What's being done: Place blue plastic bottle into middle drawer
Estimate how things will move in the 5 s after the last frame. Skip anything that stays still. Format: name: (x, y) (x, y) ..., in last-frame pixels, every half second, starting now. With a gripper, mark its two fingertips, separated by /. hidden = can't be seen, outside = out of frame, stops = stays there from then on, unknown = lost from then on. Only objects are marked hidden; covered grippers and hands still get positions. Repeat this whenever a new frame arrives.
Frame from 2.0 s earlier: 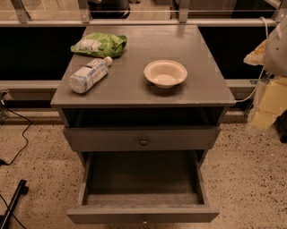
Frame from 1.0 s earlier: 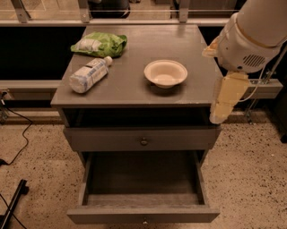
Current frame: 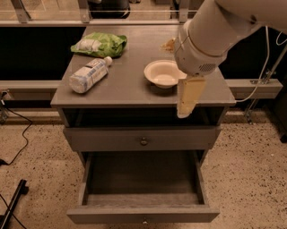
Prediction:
clear plastic bottle with blue and white label: (90, 75) (90, 75) (90, 75) (90, 75) (90, 75) (90, 75) (90, 75) (90, 75) (90, 76) (91, 74) (103, 66)
robot gripper with yellow fingers: (161, 47)/(182, 116) (137, 51)/(174, 108) (114, 54)/(163, 97) (95, 57)/(151, 87) (82, 59)/(139, 81) (75, 61)/(129, 78) (69, 63)/(120, 76) (69, 66)/(113, 76) (77, 71)/(103, 77) (80, 67)/(105, 74) (94, 58)/(117, 69)

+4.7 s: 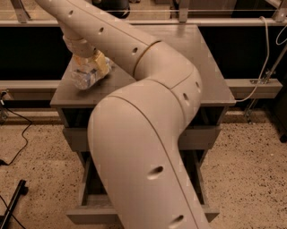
clear plastic bottle with blue and white label: (91, 73) (109, 63) (127, 52) (153, 48) (193, 48) (207, 50) (215, 64) (217, 88) (214, 124) (214, 125) (196, 140)
robot gripper with yellow fingers: (81, 65)/(106, 73) (100, 54)/(122, 67) (120, 43)/(138, 61) (149, 38)/(163, 59) (188, 38)/(199, 61) (201, 39)/(211, 63) (209, 52)/(219, 77) (211, 77)/(222, 103) (209, 113)/(221, 141) (208, 114)/(219, 142) (192, 129)/(201, 156)

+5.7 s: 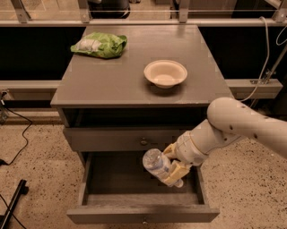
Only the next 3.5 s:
clear plastic bottle with blue and white label: (162, 168) (163, 167) (163, 165) (161, 168) (160, 173) (161, 176) stops
robot gripper with yellow fingers: (161, 157)/(167, 183) (162, 157)/(168, 182) (163, 155)/(167, 180) (163, 158)/(165, 181) (161, 164)/(163, 187) (162, 167)/(165, 190) stops

